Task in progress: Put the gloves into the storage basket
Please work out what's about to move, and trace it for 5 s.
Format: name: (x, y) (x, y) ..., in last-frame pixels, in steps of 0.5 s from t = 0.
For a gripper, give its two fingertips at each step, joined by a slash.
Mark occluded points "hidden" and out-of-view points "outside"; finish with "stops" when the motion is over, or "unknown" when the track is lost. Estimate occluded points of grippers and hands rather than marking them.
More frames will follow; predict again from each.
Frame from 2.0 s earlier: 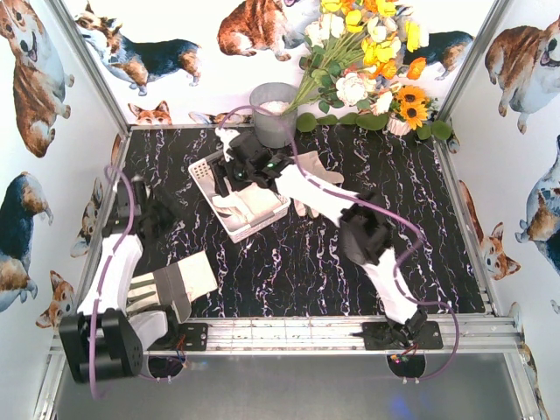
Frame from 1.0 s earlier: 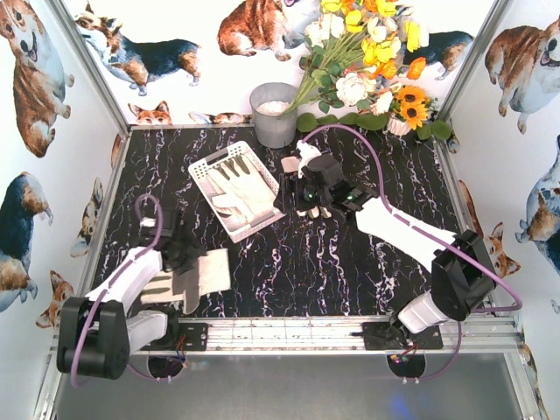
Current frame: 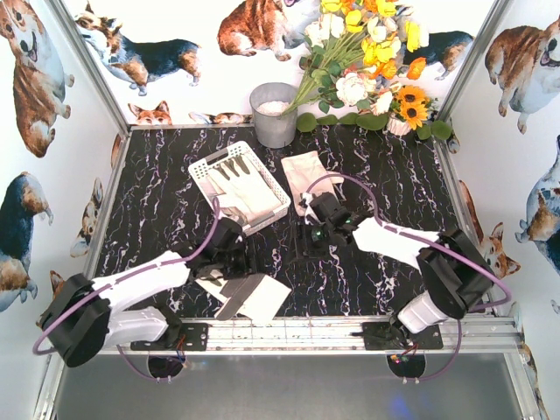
work glove with grey palm patch: (246, 290) (247, 288) (250, 286) (259, 283) (285, 273) (292, 270) (290, 270) (284, 268) stops
robot's left gripper: (251, 274)/(265, 270) (209, 282)/(222, 271) (213, 285)/(225, 275) (222, 279)/(233, 270) (239, 271)/(252, 264) (255, 285)/(263, 279) (259, 276)/(259, 276) (250, 270)/(250, 270) (228, 266)/(244, 258) (182, 220)/(208, 211) (165, 209)/(193, 204)
robot's right gripper: (286, 262)/(297, 263) (273, 274)/(281, 274) (267, 276)/(274, 276) (277, 276)/(277, 276) (312, 270)/(312, 270) (316, 271)/(316, 271) (313, 276)/(313, 276) (303, 274)/(303, 274) (308, 256)/(322, 262) (332, 210)/(345, 219) (328, 197)/(341, 200)

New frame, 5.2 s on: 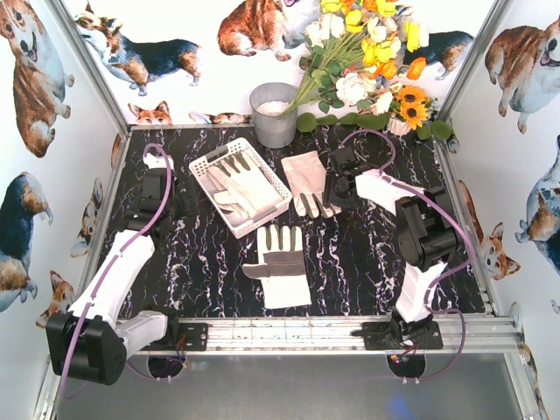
white work glove with green finger gussets: (312, 184) (313, 185) (325, 186) (300, 192) (280, 222) (278, 237) (281, 240) (285, 226) (284, 201) (282, 183) (284, 184)
robot's left gripper: (162, 208)/(191, 203) (163, 208)/(191, 203) (165, 207)/(193, 203) (191, 197)/(218, 196) (251, 195)/(265, 206) (280, 200)/(284, 215) (288, 215)/(289, 219) (289, 208)/(289, 208) (275, 178)/(275, 178) (266, 160)/(266, 160) (268, 160)/(268, 160)
robot's right gripper: (328, 206)/(341, 208) (335, 209)/(336, 209) (349, 197)/(349, 197) (327, 195)/(327, 195) (310, 219)/(310, 218) (305, 234)/(305, 234) (304, 232)/(304, 232) (303, 205)/(315, 188) (309, 186)/(330, 179) (287, 203)/(303, 192) (278, 194)/(279, 193)

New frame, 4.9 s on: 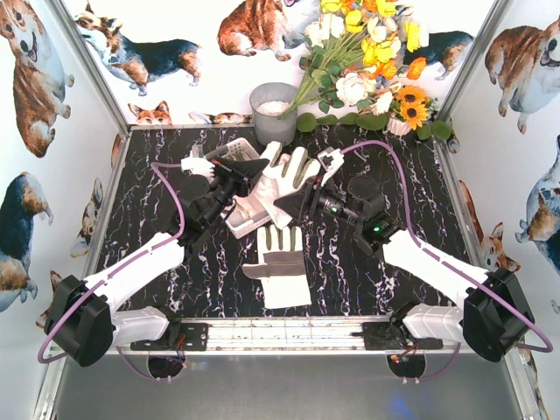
white work glove with green finger gussets: (283, 182) (287, 193) (292, 204) (295, 213) (294, 217) (297, 221) (295, 225) (290, 239) (285, 253) (283, 260) (283, 265)
robot's left gripper: (268, 159)/(268, 159) (249, 175)/(255, 160) (259, 182)/(266, 180) (282, 190)/(278, 197) (278, 204)/(272, 210) (274, 209)/(272, 212) (268, 215)/(269, 216) (263, 218)/(263, 218) (252, 244)/(252, 244) (249, 259)/(249, 259) (251, 269)/(251, 269)
robot's right gripper: (275, 200)/(283, 194) (289, 188)/(289, 188) (297, 213)/(297, 213) (298, 217)/(298, 217) (298, 217)/(298, 217) (299, 220)/(299, 220) (301, 221)/(301, 221) (303, 218)/(303, 218) (293, 244)/(293, 244) (289, 254)/(289, 254) (290, 262)/(290, 262)

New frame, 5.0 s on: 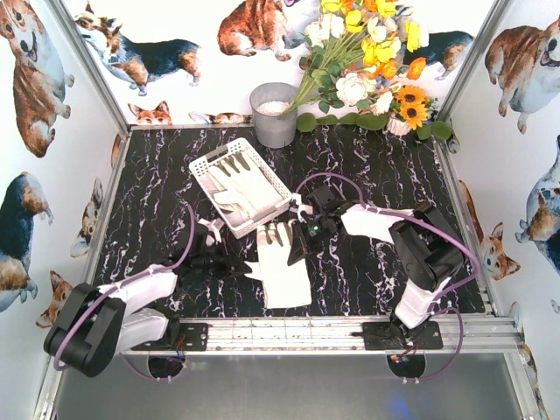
robot's left gripper: (251, 270)/(251, 270) (251, 263)/(251, 263) (250, 260)/(250, 260) (250, 268)/(250, 268) (234, 266)/(243, 262) (265, 256)/(270, 256) (275, 265)/(276, 265) (272, 271)/(274, 271) (264, 264)/(270, 264) (262, 270)/(264, 270) (266, 272)/(268, 272)
robot's right gripper: (290, 263)/(290, 263) (291, 259)/(291, 259) (290, 255)/(290, 255) (292, 260)/(293, 260) (298, 256)/(308, 255) (309, 261)/(317, 262) (308, 270)/(311, 271) (307, 260)/(316, 264) (301, 266)/(310, 272) (295, 267)/(303, 273) (297, 273)/(298, 274)

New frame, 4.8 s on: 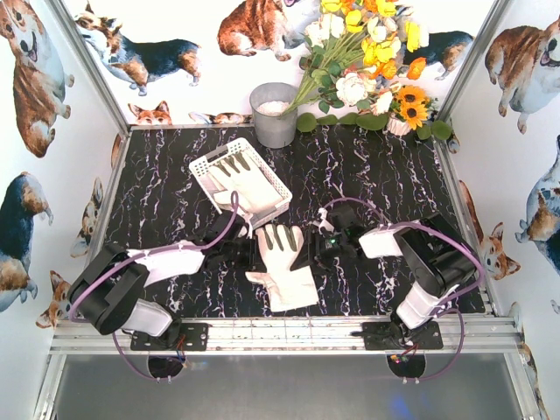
white work glove with green finger gussets: (285, 269) (291, 263) (298, 264) (300, 264) (297, 265) (293, 266) (292, 264) (292, 262) (293, 260) (278, 216) (260, 186)
robot's left gripper: (265, 270)/(266, 270) (262, 267)/(272, 266) (240, 266)/(254, 260) (247, 271)/(258, 265) (257, 269)/(267, 264) (263, 266)/(270, 262) (272, 266)/(275, 265) (269, 272)/(269, 272) (271, 264)/(271, 264) (264, 220)/(265, 220) (240, 193)/(241, 193)
robot's right gripper: (291, 269)/(299, 274) (303, 268)/(304, 269) (311, 270)/(311, 270) (312, 270)/(313, 271) (309, 271)/(310, 271) (303, 272)/(304, 272) (301, 271)/(302, 272) (299, 270)/(300, 270) (305, 264)/(306, 265) (299, 218)/(300, 218) (273, 184)/(274, 184)

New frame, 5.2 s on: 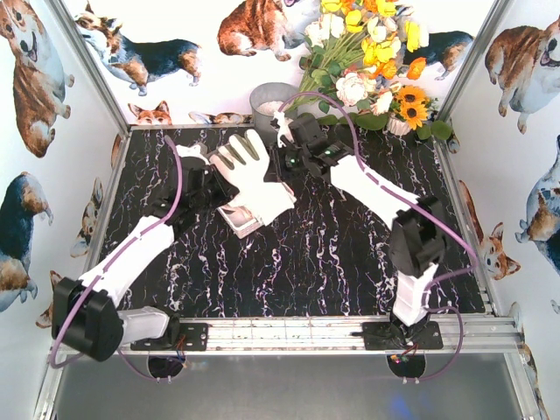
robot's left gripper: (237, 190)/(237, 190) (234, 185)/(234, 185) (234, 190)/(234, 190) (234, 194)/(234, 194) (233, 198)/(233, 198) (234, 196)/(235, 196) (236, 192)/(236, 192) (218, 179)/(231, 177) (217, 178)/(233, 172) (226, 174)/(237, 169) (229, 169)/(242, 164)
robot's right gripper: (266, 177)/(266, 177) (258, 173)/(258, 173) (257, 178)/(258, 178) (257, 181)/(258, 180) (255, 156)/(265, 155) (258, 162)/(266, 160) (256, 185)/(261, 184) (260, 192)/(264, 191) (254, 191)/(262, 190) (257, 175)/(266, 174) (275, 185)/(285, 184)

